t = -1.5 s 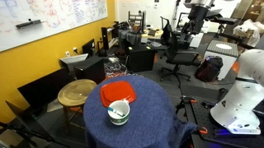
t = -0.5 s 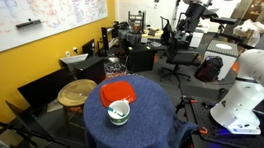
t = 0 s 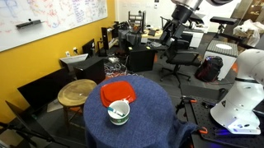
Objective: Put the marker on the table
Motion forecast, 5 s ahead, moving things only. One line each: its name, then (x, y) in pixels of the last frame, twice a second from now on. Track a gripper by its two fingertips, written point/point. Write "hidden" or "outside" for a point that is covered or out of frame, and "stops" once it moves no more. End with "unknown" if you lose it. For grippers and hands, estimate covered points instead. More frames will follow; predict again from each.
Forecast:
gripper: (161, 39)/(167, 45) (148, 46)/(153, 54) (138, 54)/(142, 63) (134, 58)/(138, 68) (134, 60)/(138, 71) (129, 72)/(132, 83) (123, 82)/(124, 93) (118, 90)/(119, 102) (114, 94)/(114, 105) (114, 101)/(114, 110) (116, 104)/(115, 112)

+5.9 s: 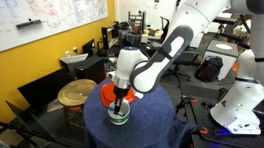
green and white marker: (116, 112) (116, 112) (116, 113) (115, 113) (118, 111) (120, 105) (126, 98) (132, 92) (136, 90) (138, 89) (142, 90)
gripper: (117, 106)/(116, 113) (114, 107)/(113, 114) (113, 110)/(112, 113) (113, 110)/(112, 113) (114, 107)/(113, 110) (116, 102)/(115, 104) (122, 92)/(121, 95) (129, 87)/(127, 88) (133, 84)/(132, 86) (136, 82)/(134, 83) (141, 85)/(139, 85)

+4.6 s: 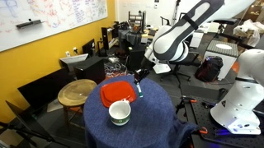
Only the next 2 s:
green and white marker: (139, 88) (143, 91) (144, 92) (138, 102) (138, 103)
gripper: (137, 83)/(135, 83) (142, 85)/(140, 86) (142, 88)/(140, 88) (145, 85)/(137, 87) (145, 84)/(136, 86)

